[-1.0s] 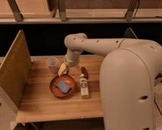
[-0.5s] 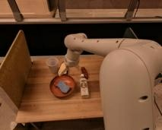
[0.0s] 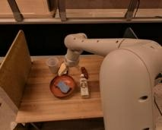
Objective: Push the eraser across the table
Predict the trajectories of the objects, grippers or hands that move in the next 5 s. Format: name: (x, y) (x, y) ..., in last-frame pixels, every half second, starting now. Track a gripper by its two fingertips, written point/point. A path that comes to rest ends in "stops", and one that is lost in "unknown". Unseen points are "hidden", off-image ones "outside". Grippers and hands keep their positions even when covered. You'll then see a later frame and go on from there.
white and black eraser: (65, 68) (65, 68) (65, 68) (65, 68) (65, 68) (65, 68) (65, 68) (65, 68) (65, 68) (65, 68) (73, 67)
clear plastic cup: (53, 65) (53, 65) (53, 65) (53, 65) (53, 65) (53, 65) (52, 65) (50, 65) (48, 65) stops
robot's right gripper: (76, 72)/(60, 77) (75, 72)/(61, 77) (71, 74)/(65, 76) (69, 70)/(68, 70) (65, 61)/(64, 61) (65, 60)/(64, 61) (59, 65)/(58, 65) (59, 69)/(58, 69) (57, 70)/(56, 70) (58, 71)/(57, 71) (68, 67)/(67, 67)

